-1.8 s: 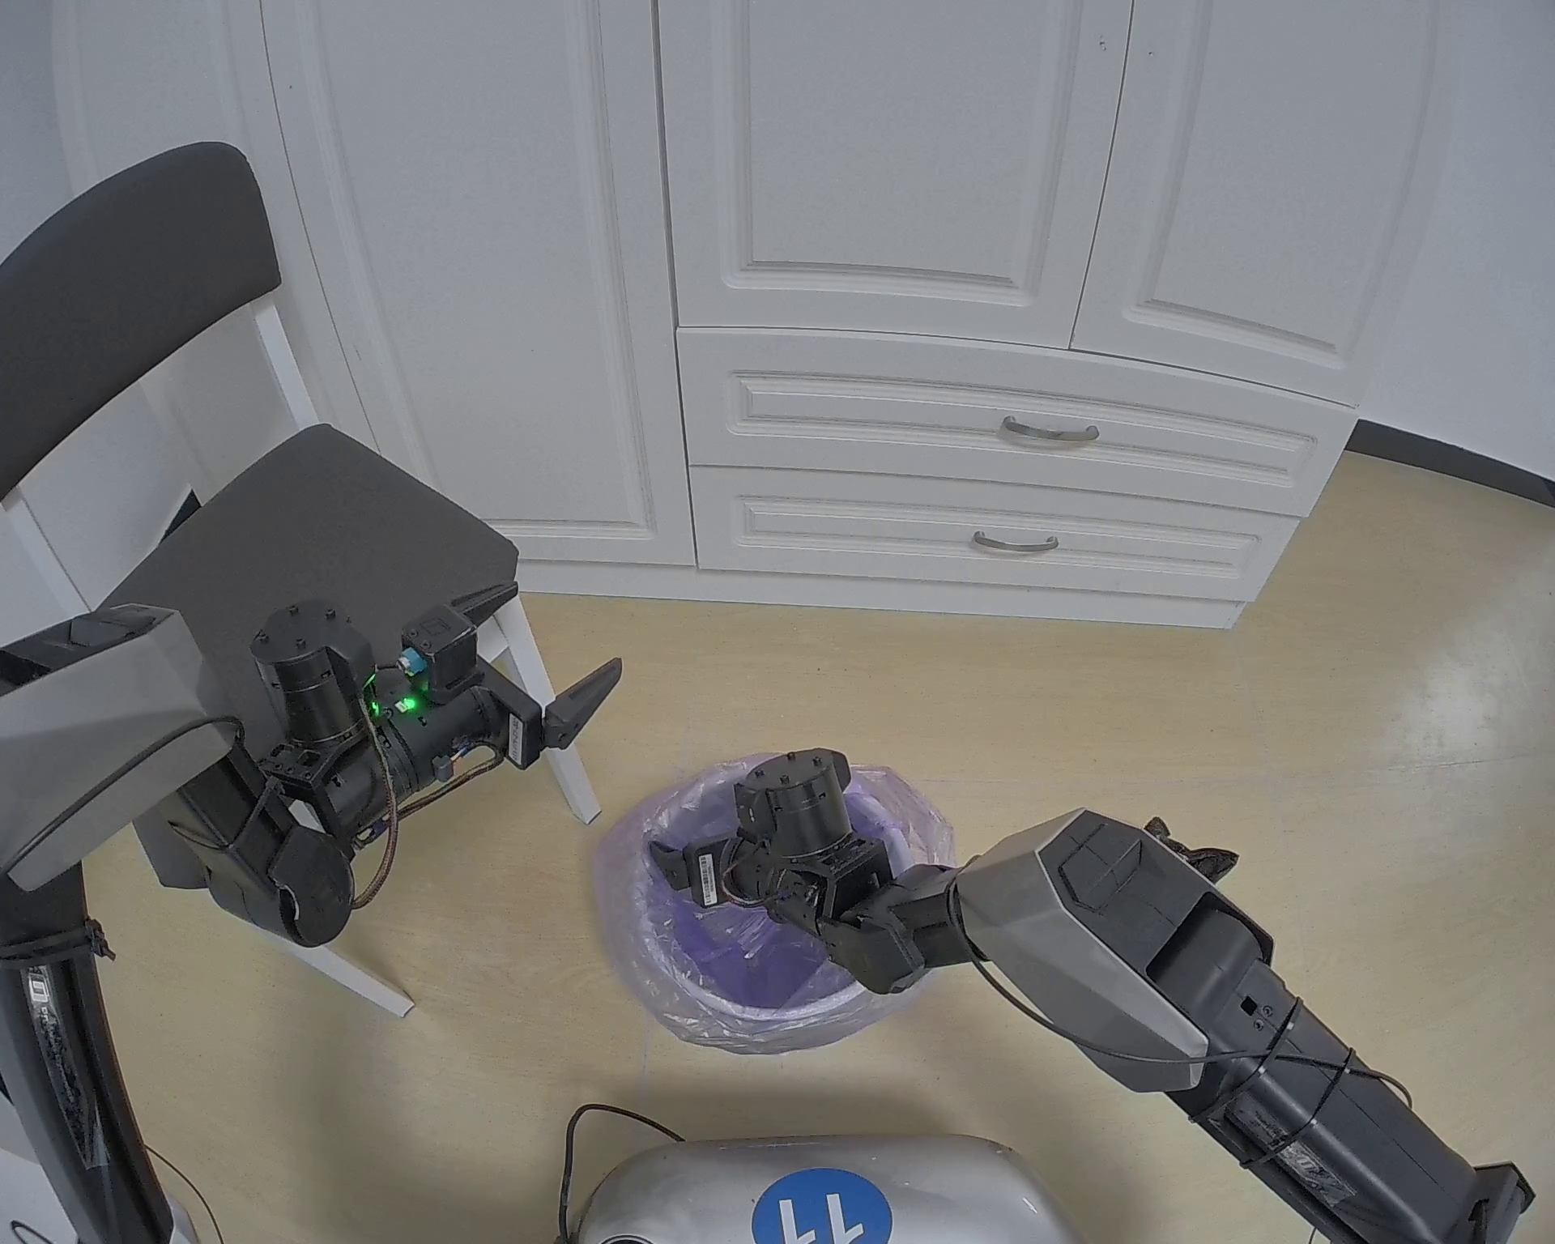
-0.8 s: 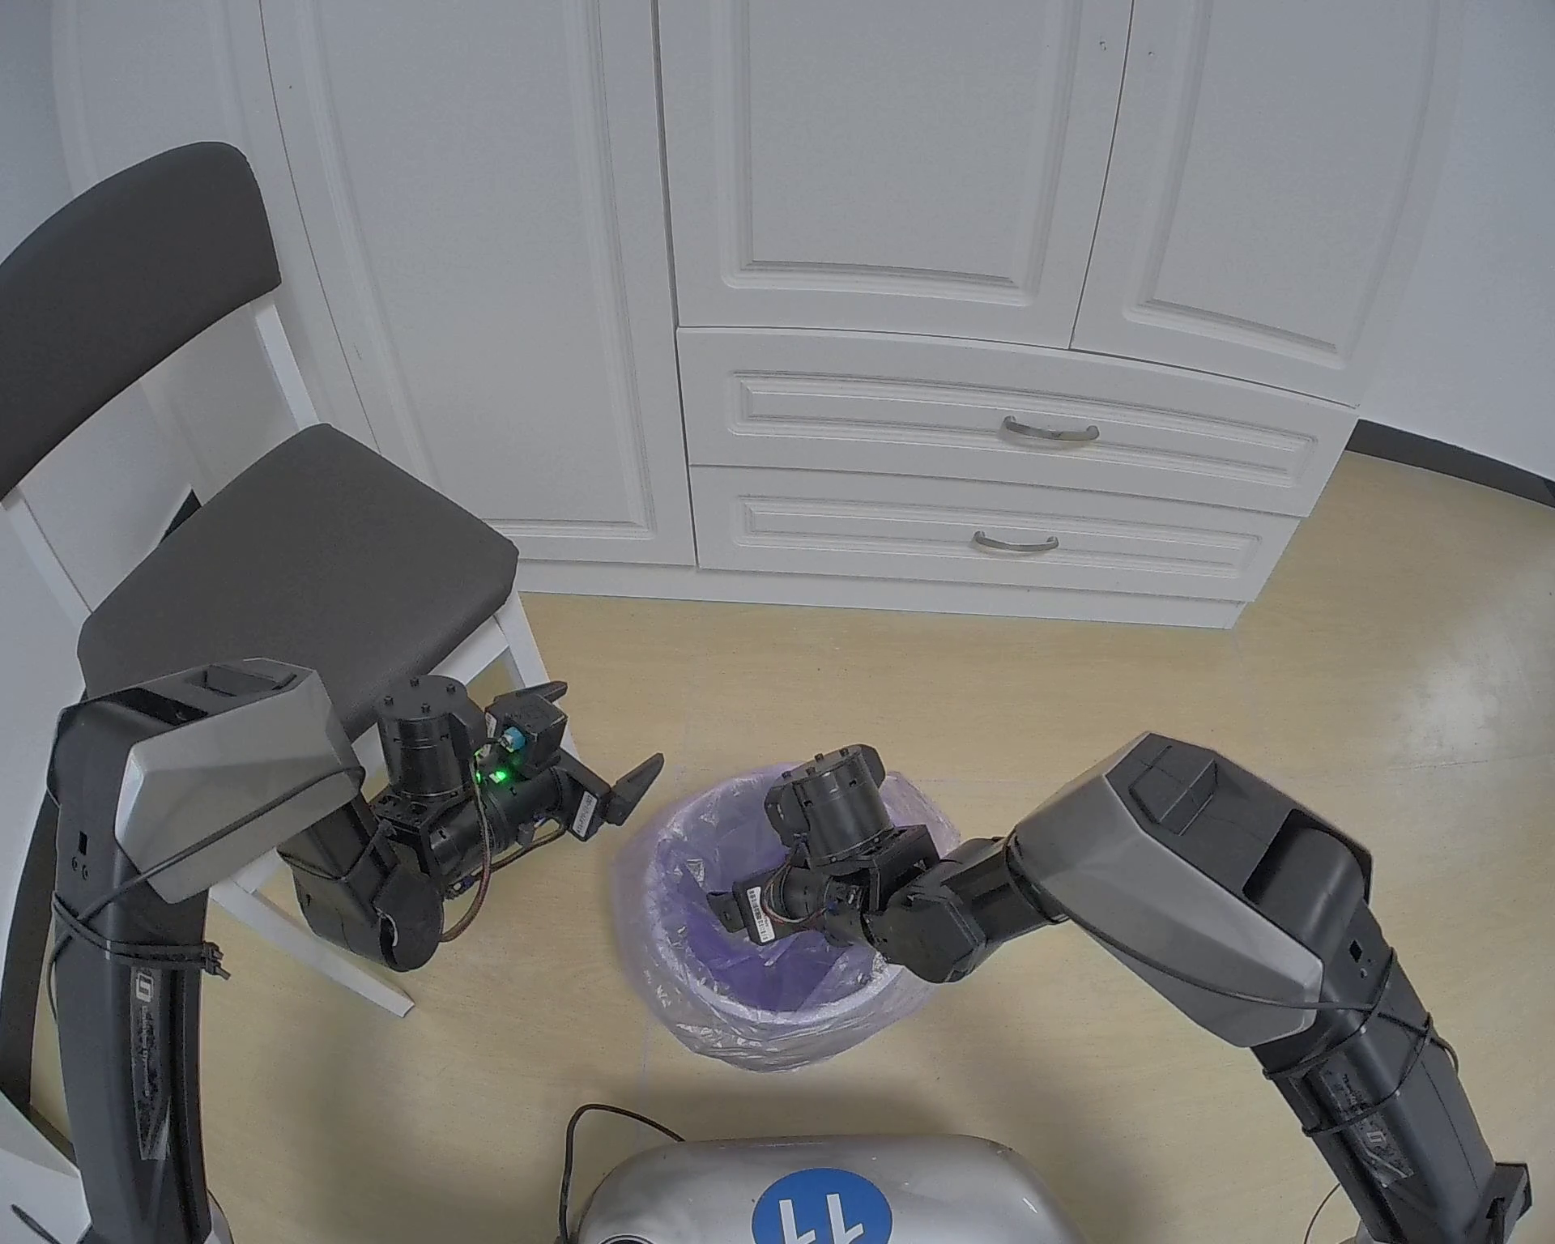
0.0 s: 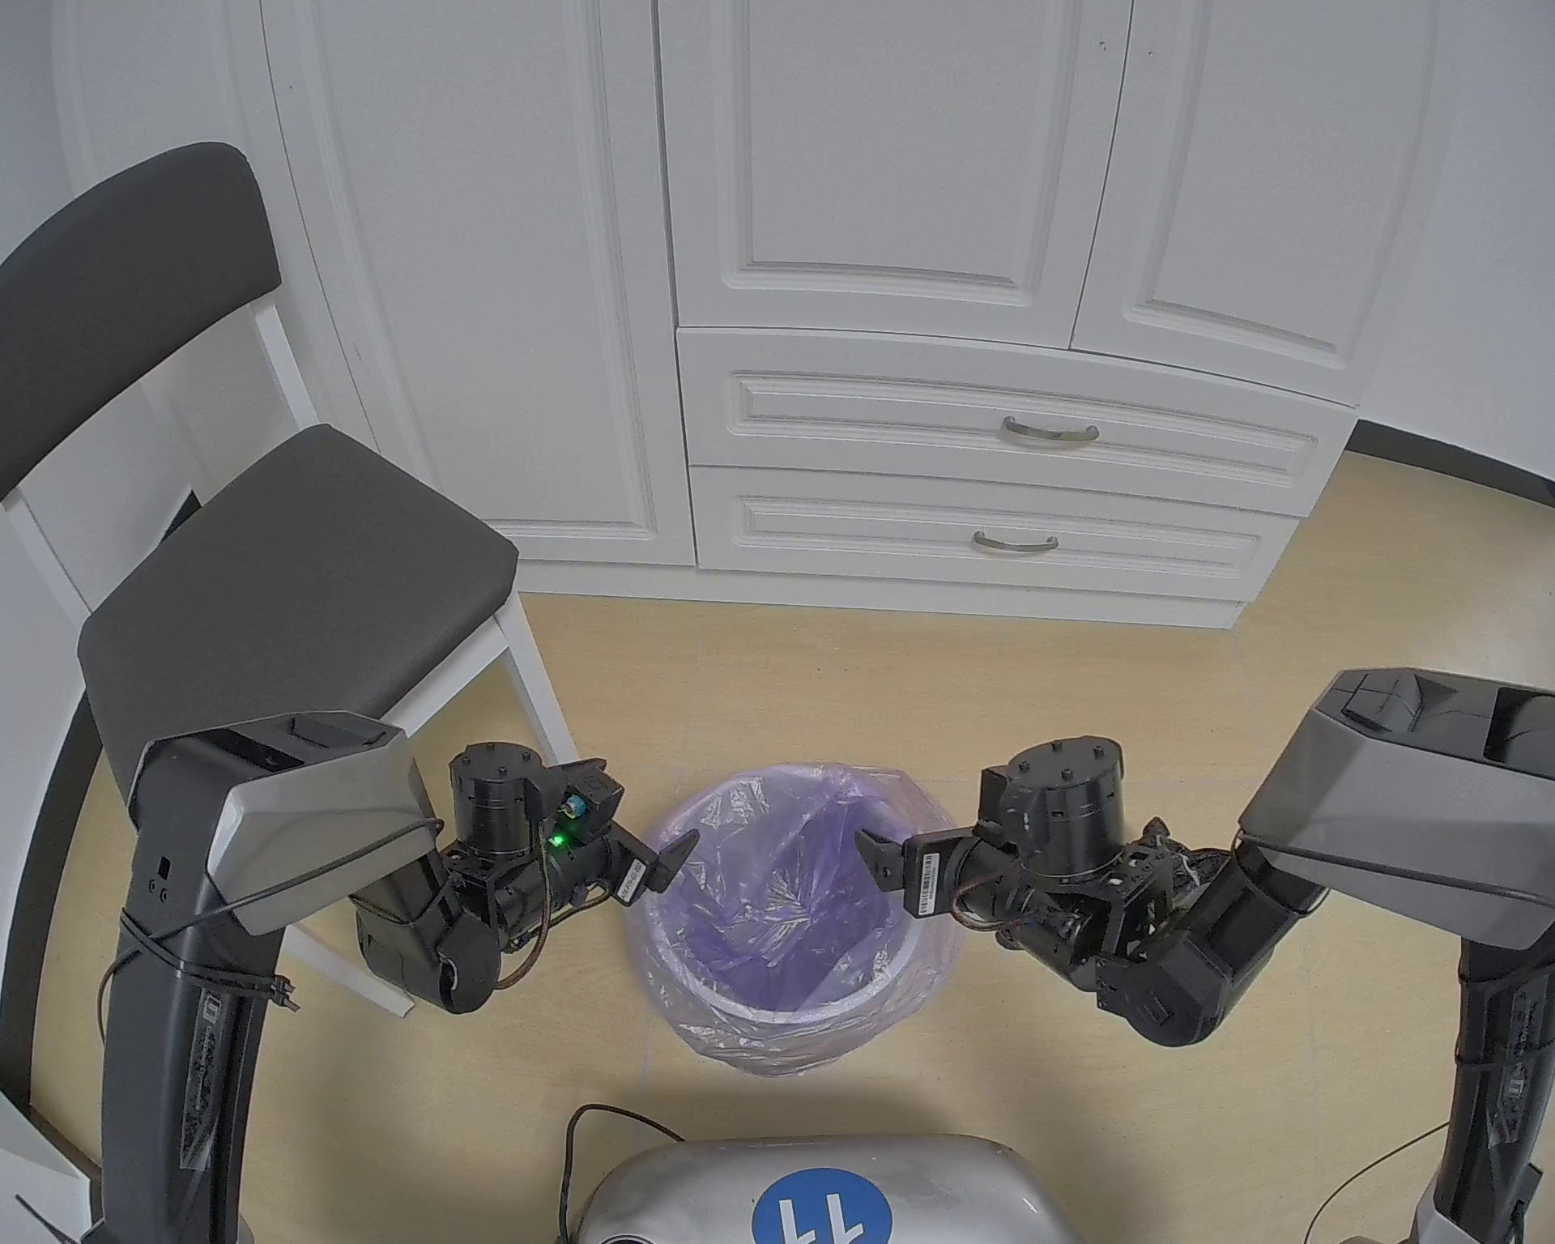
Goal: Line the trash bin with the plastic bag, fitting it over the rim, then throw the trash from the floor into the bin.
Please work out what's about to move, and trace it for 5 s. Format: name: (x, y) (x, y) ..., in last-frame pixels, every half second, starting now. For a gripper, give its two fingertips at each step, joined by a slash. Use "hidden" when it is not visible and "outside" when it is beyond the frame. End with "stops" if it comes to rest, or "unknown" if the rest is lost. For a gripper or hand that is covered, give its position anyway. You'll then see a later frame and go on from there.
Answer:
robot's left gripper: (600, 764)/(689, 830) (583, 761)/(670, 821) (568, 746)/(655, 804) (563, 757)/(649, 811) (569, 779)/(654, 828) (560, 766)/(646, 809) (539, 752)/(625, 795) (552, 783)/(635, 825) (592, 807)/(672, 851) (571, 800)/(652, 842) (533, 766)/(618, 813)
robot's right gripper: (867, 833)/(982, 816) (929, 826)/(1038, 816) (949, 809)/(1056, 802) (960, 809)/(1064, 803) (957, 821)/(1060, 815) stops

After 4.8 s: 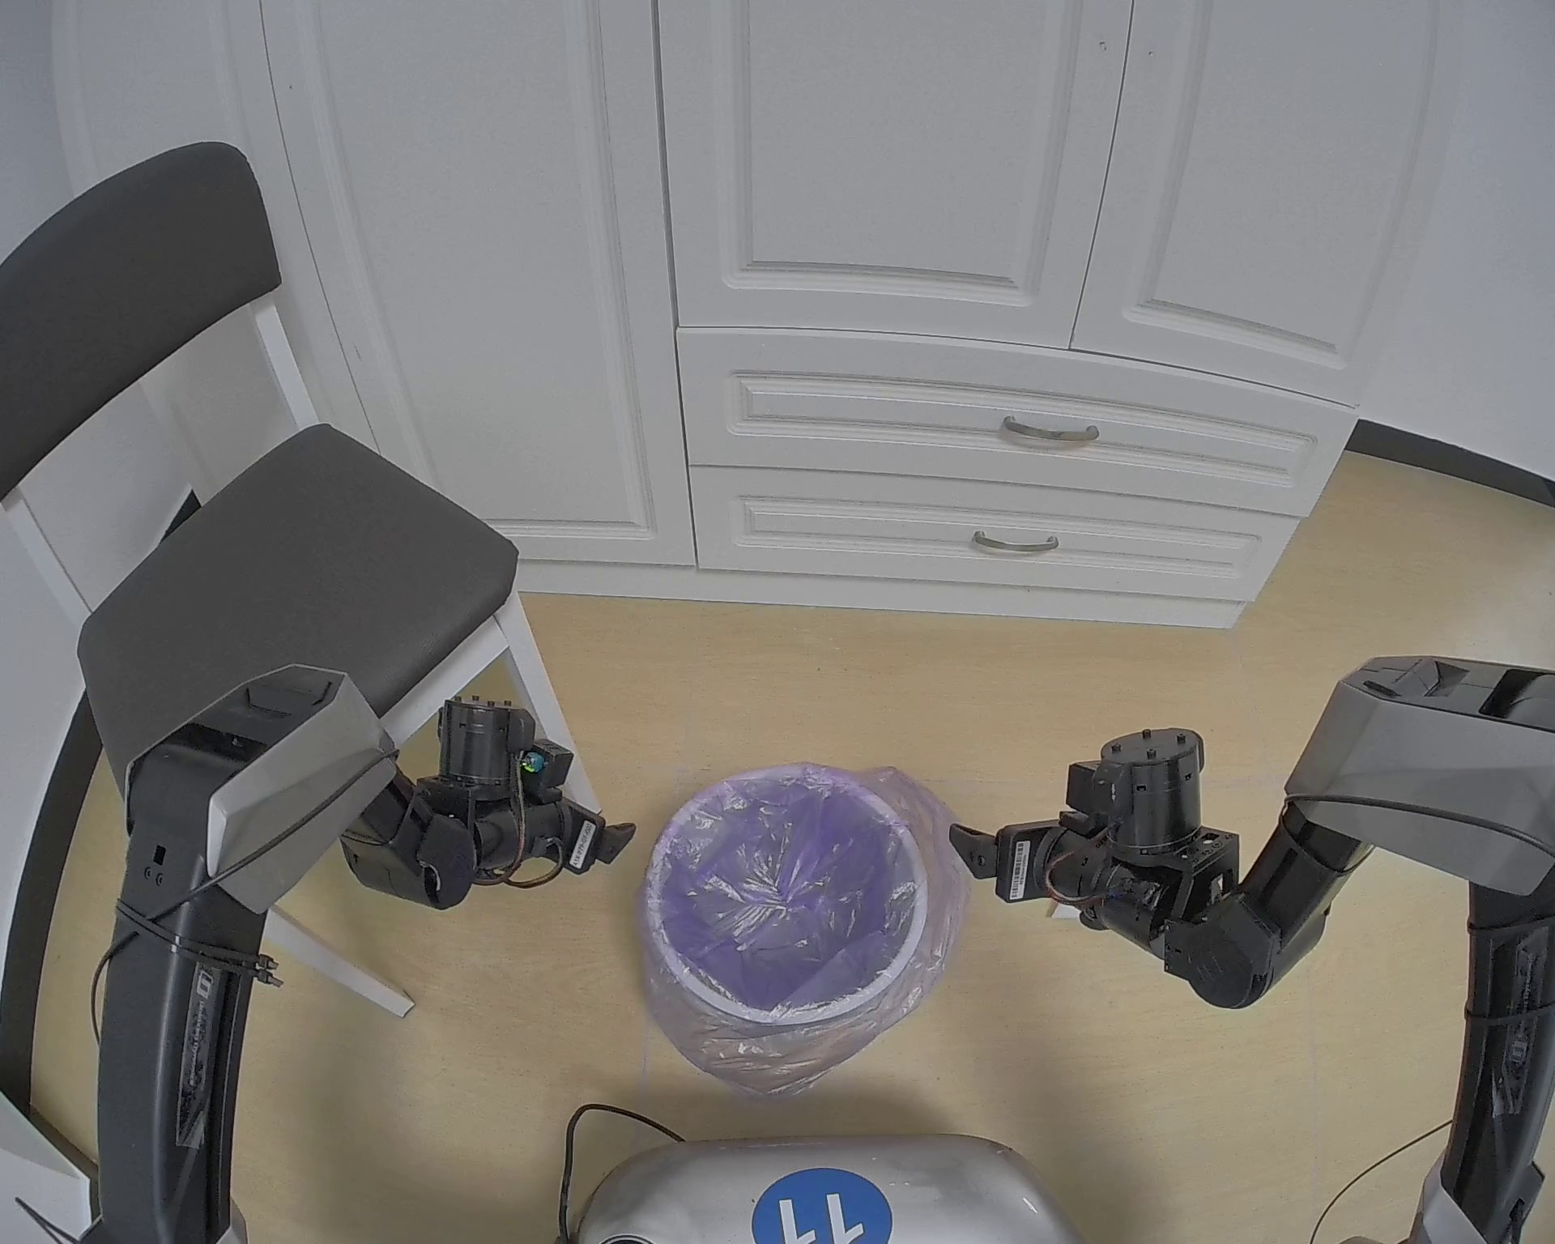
robot's left gripper: (543, 781)/(627, 825) (533, 733)/(621, 787) (580, 715)/(679, 790) (604, 662)/(727, 754) (424, 666)/(566, 724) (266, 676)/(407, 723) (231, 649)/(371, 687) (216, 633)/(355, 666) (230, 643)/(370, 681) (241, 660)/(383, 703) (262, 678)/(405, 727)
robot's right gripper: (960, 830)/(1063, 818) (979, 839)/(1085, 810) (1038, 821)/(1156, 749) (1114, 804)/(1232, 725) (1272, 703)/(1386, 641) (1369, 678)/(1476, 626) (1369, 735)/(1459, 721) (1386, 591)/(1454, 652) (1351, 595)/(1417, 646) (1276, 631)/(1346, 662) (1223, 747)/(1306, 741)

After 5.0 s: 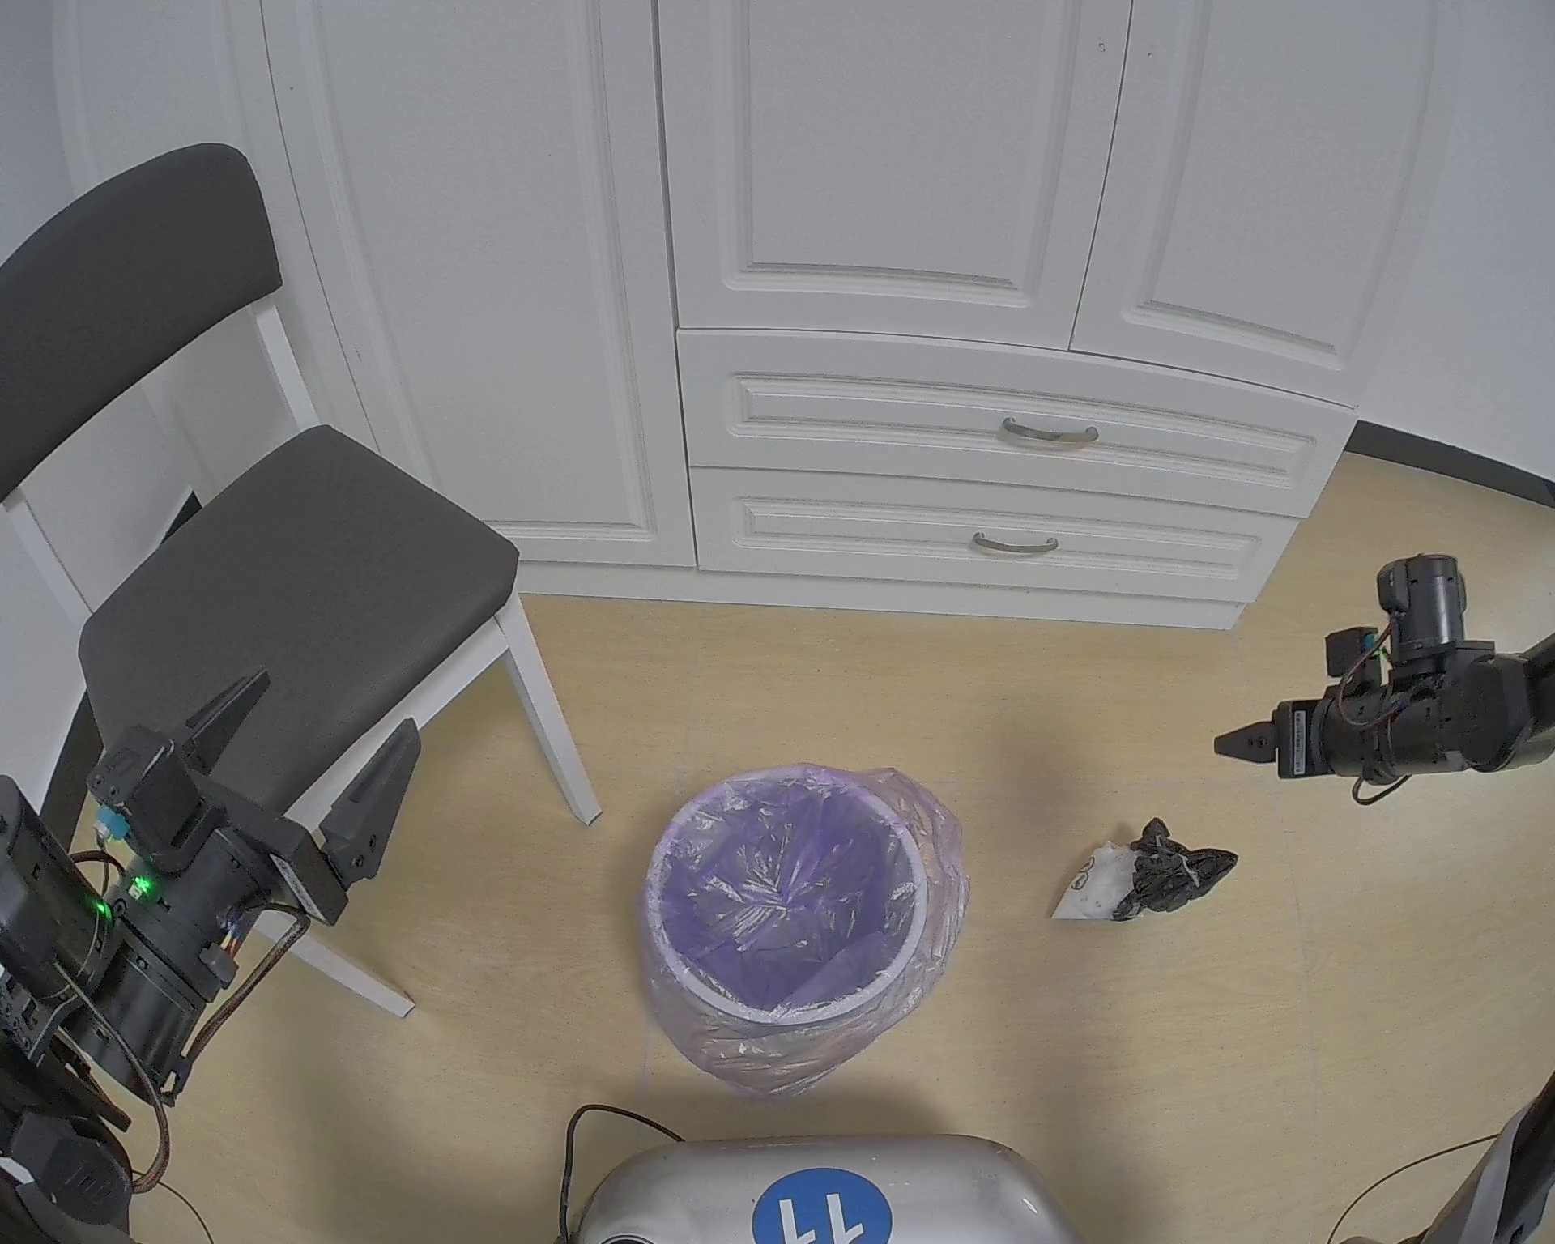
crumpled black and white wrapper: (1144, 875) (1144, 875) (1144, 875) (1144, 875) (1143, 875) (1138, 876) (1130, 878) (1130, 877) (1153, 817) (1137, 730) (1043, 684)
robot's left gripper: (262, 678)/(405, 727) (292, 702)/(436, 756) (312, 727)/(455, 782) (321, 737)/(463, 792) (325, 741)/(466, 797) (331, 746)/(472, 804) (332, 747)/(473, 805) (333, 748)/(474, 805) (327, 734)/(469, 792) (314, 709)/(459, 768) (269, 657)/(424, 734)
robot's right gripper: (1223, 747)/(1306, 741) (1179, 800)/(1252, 795) (1167, 826)/(1233, 830) (1149, 854)/(1215, 857) (1148, 854)/(1216, 853) (1129, 867)/(1198, 864) (1128, 872)/(1187, 869) (1168, 874)/(1173, 874) (1195, 819)/(1199, 819) (1215, 712)/(1219, 712) (1114, 690)/(1120, 688)

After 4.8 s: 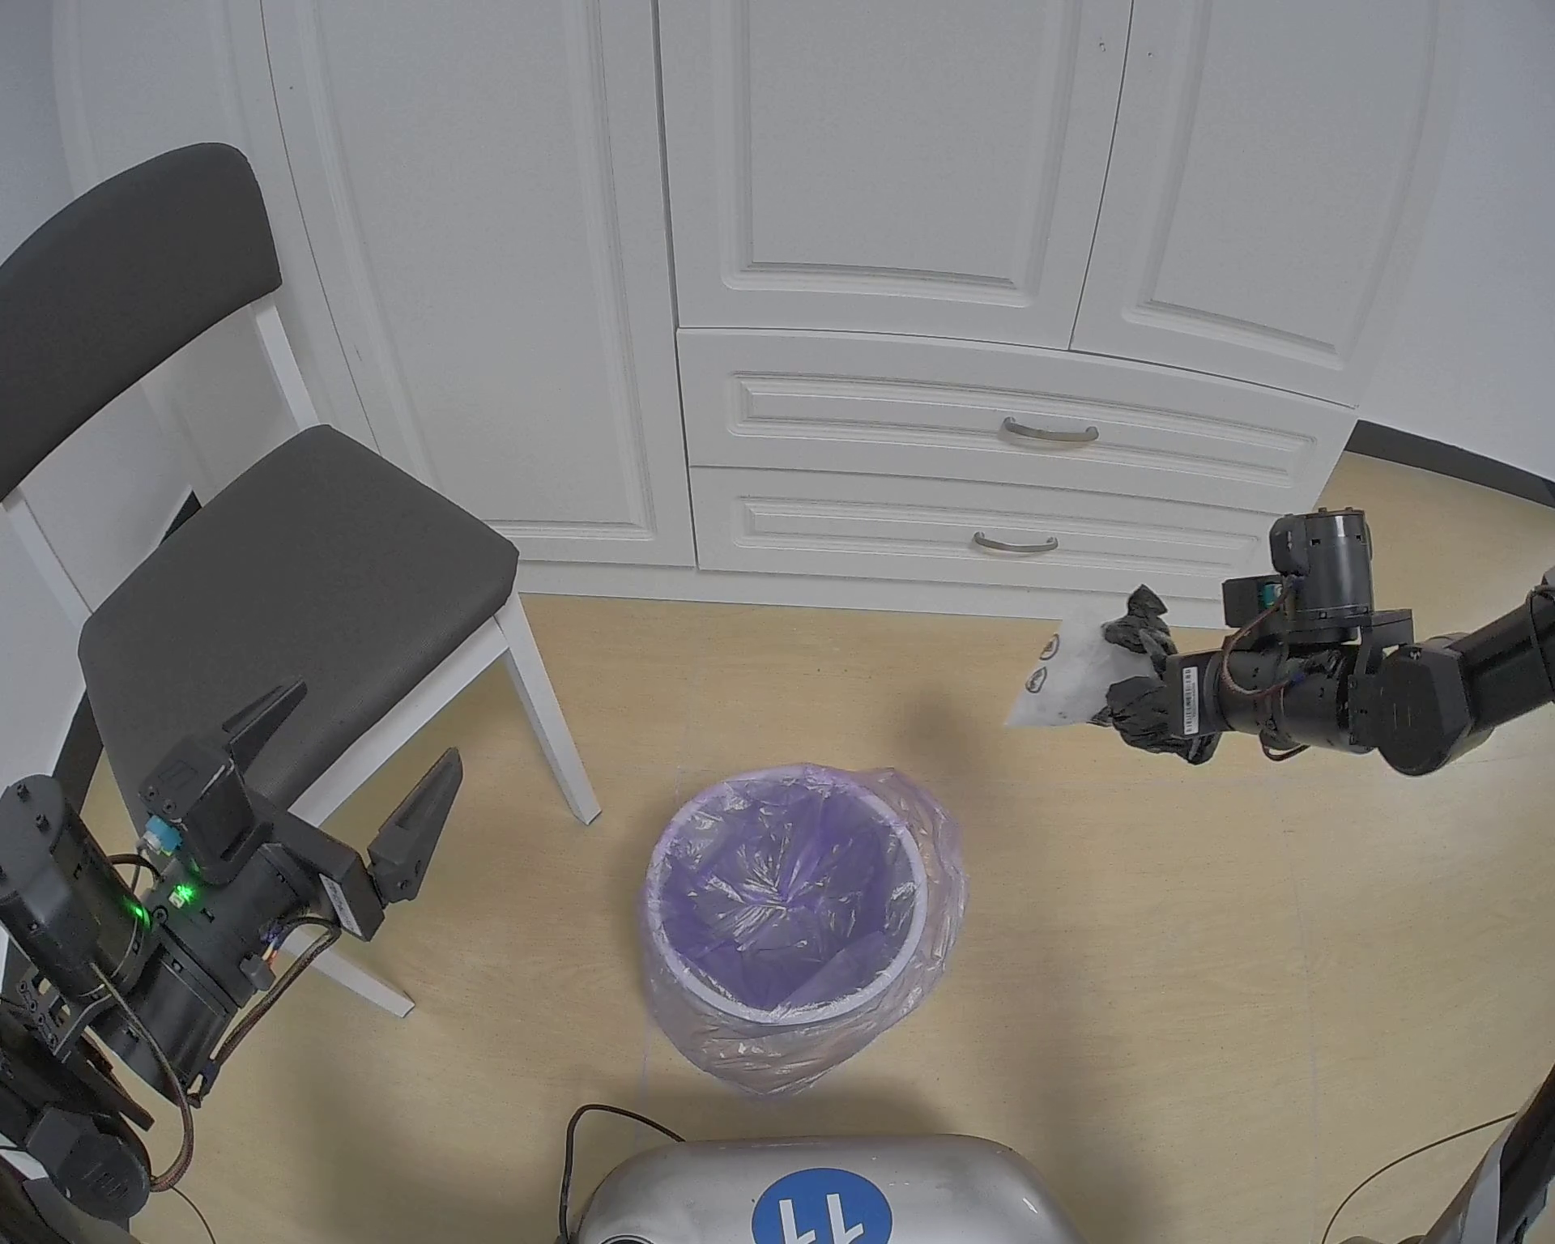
crumpled black and white wrapper: (1113, 680) (938, 690) (882, 804) (871, 835) (860, 865) (848, 879) (836, 881) (824, 883) (788, 868) (797, 883) (818, 881)
robot's left gripper: (299, 687)/(448, 755) (197, 614)/(361, 714) (175, 628)/(340, 739) (171, 624)/(336, 736) (173, 626)/(338, 738) (170, 627)/(335, 739) (170, 626)/(335, 739) (172, 627)/(337, 740) (181, 632)/(345, 745) stops
robot's right gripper: (1170, 681)/(1176, 680) (1015, 708)/(1023, 706) (947, 818)/(955, 816) (939, 875)/(947, 871) (915, 887)/(922, 884) (890, 890)/(897, 888) (906, 924)/(913, 921) (891, 913)/(897, 910) (823, 885)/(830, 883) (824, 888)/(831, 886) (871, 912)/(877, 909)

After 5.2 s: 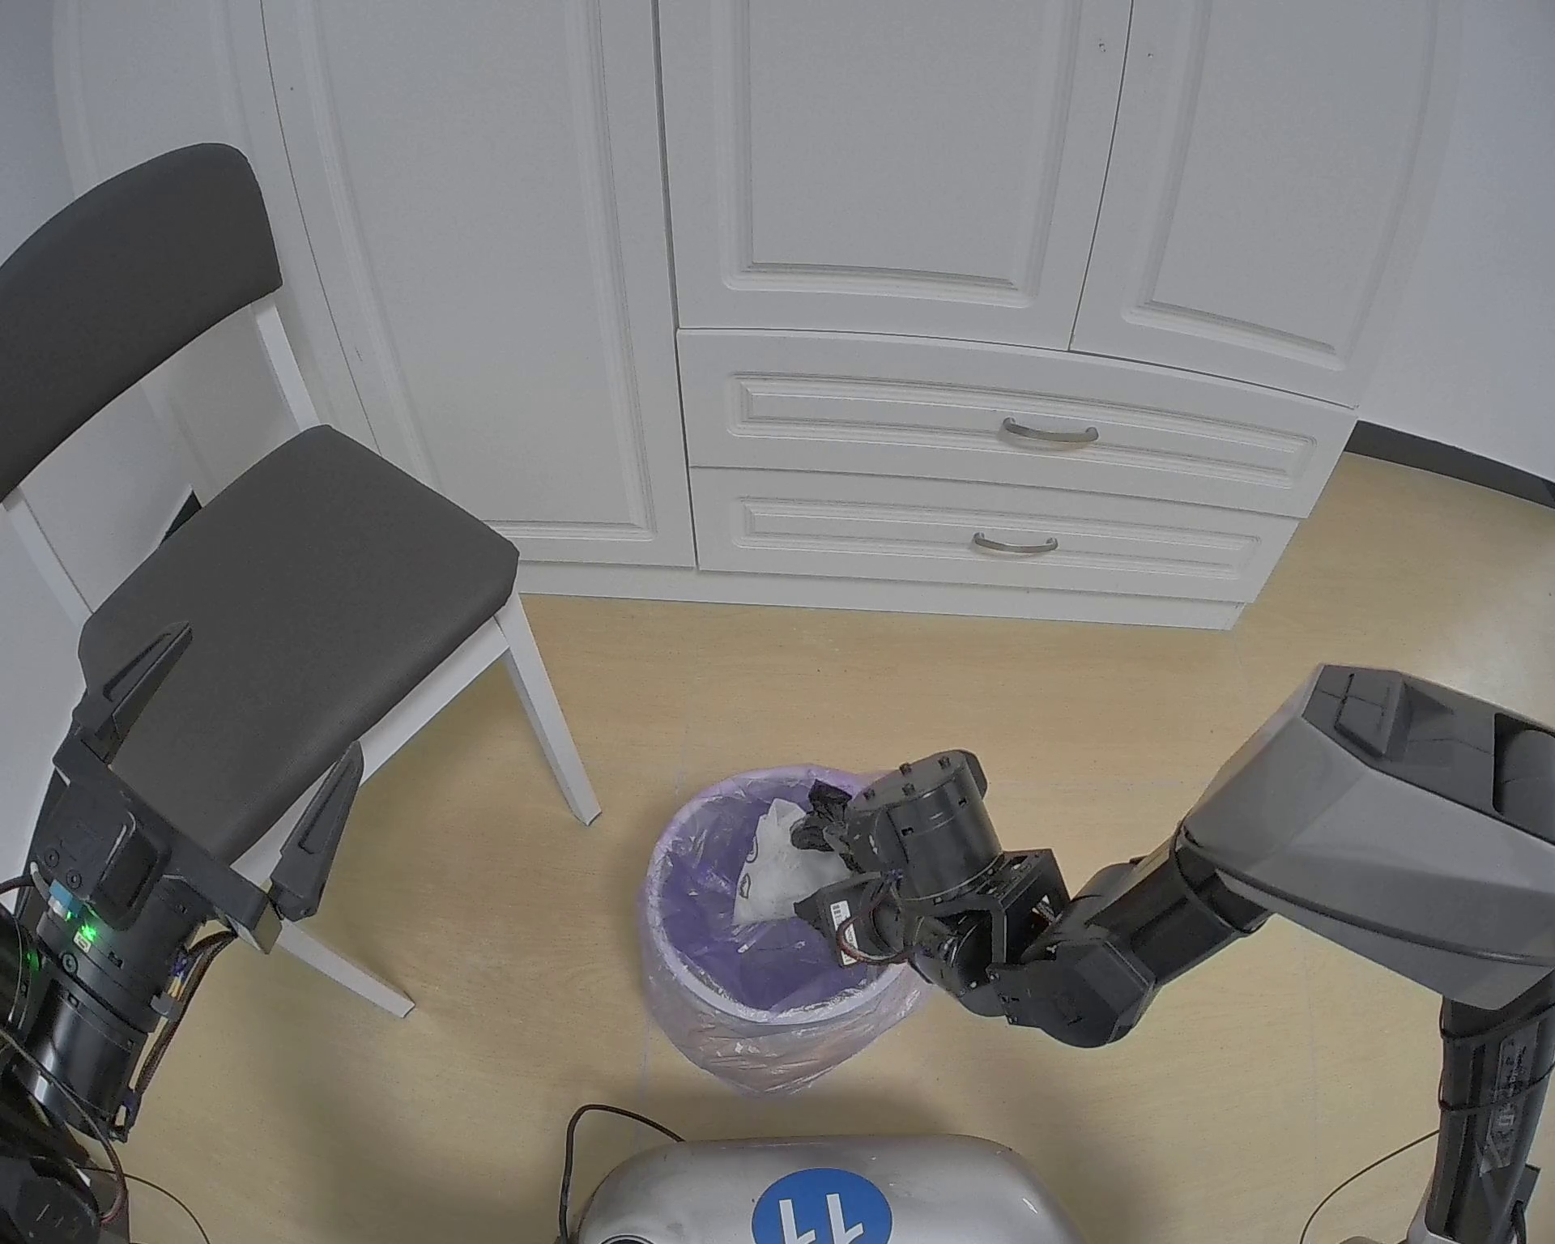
crumpled black and white wrapper: (819, 870) (822, 911) (811, 892) (802, 908) (796, 919) (802, 920) (814, 926) stops
robot's left gripper: (184, 634)/(348, 747) (184, 633)/(348, 747) (182, 632)/(346, 746) (179, 630)/(343, 744) (180, 630)/(344, 744) (178, 630)/(342, 744) (176, 629)/(341, 742) (174, 629)/(338, 741) (132, 628)/(283, 699) (39, 621)/(169, 652) outside/(12, 722)
robot's right gripper: (865, 873)/(872, 871) (863, 879)/(870, 879) (839, 852)/(847, 853) (846, 897)/(853, 898) (834, 914)/(840, 915) (859, 885)/(866, 886) (808, 894)/(891, 900) (803, 831)/(929, 844) (1014, 698)/(1145, 714) (1417, 611)/(1495, 638) outside

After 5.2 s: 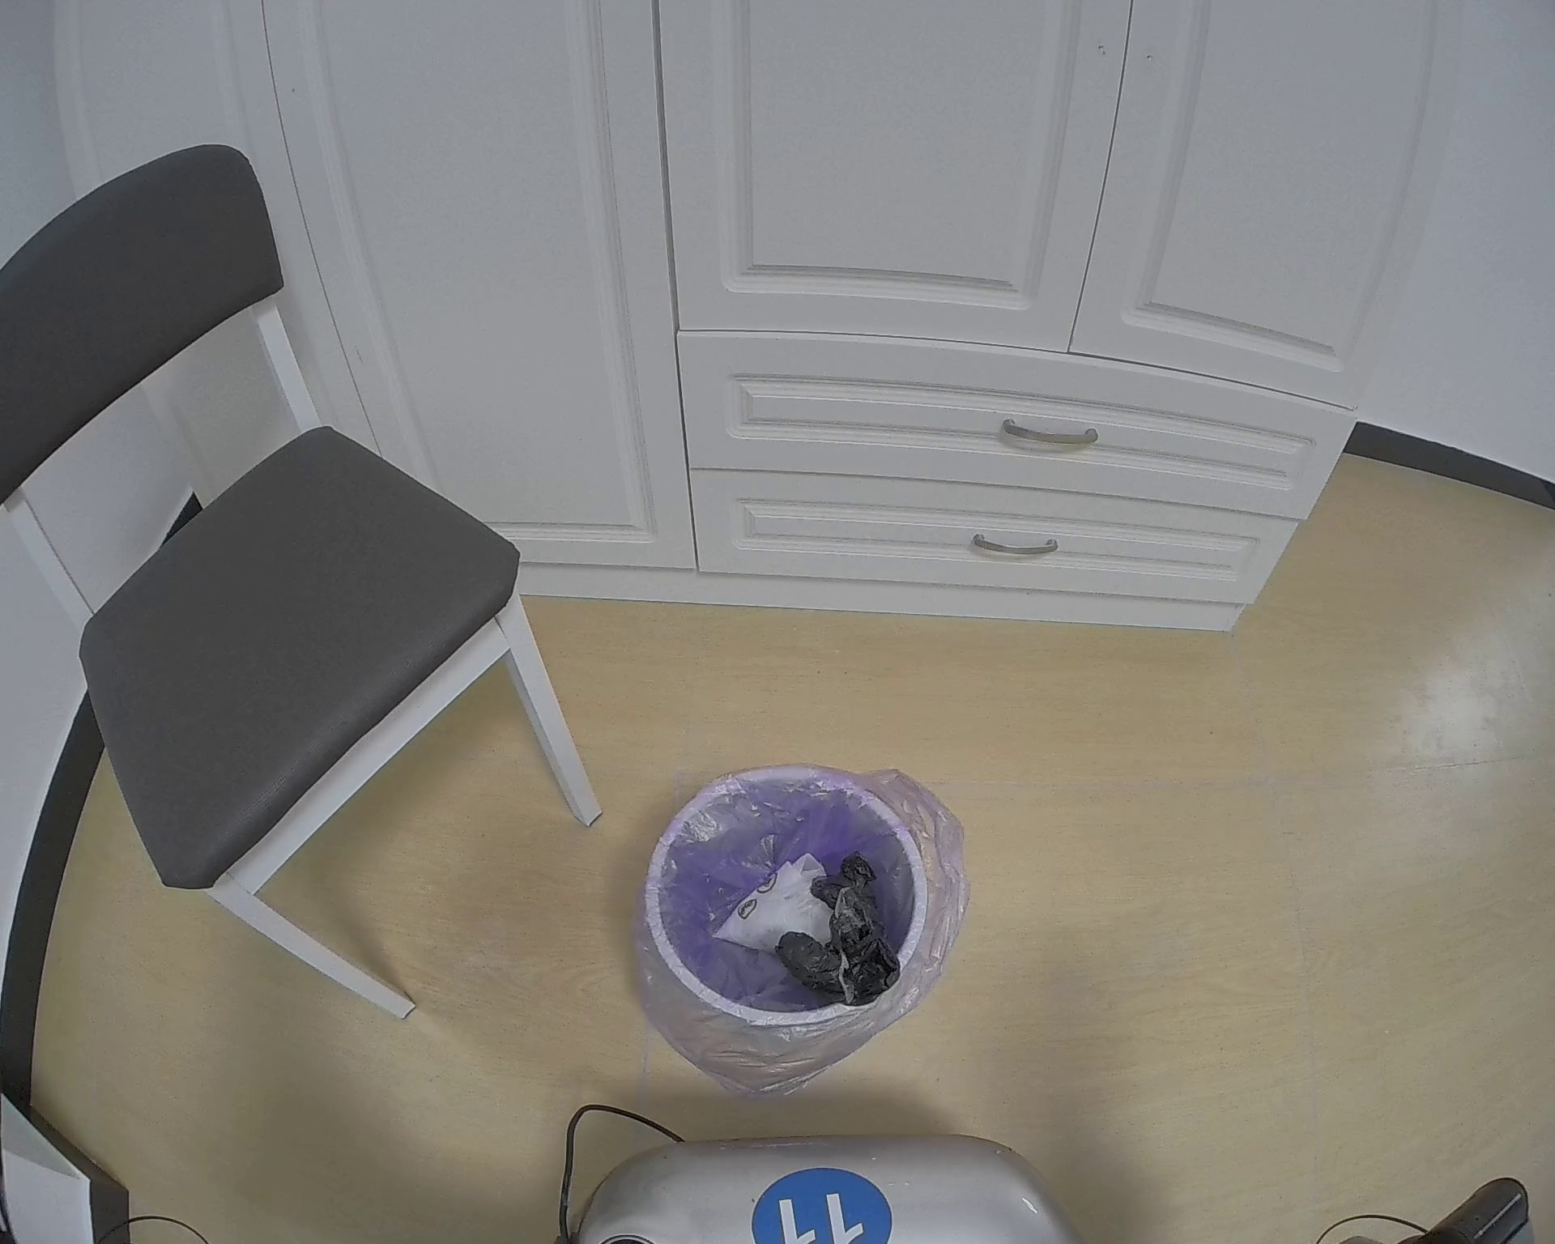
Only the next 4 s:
robot's left gripper: outside outside/(4, 950) (43, 1033)/(143, 1069) (69, 1042)/(183, 1102) stops
robot's right gripper: outside (1542, 964)/outside (1490, 1015)/outside (1445, 1062)/(1529, 1004) stops

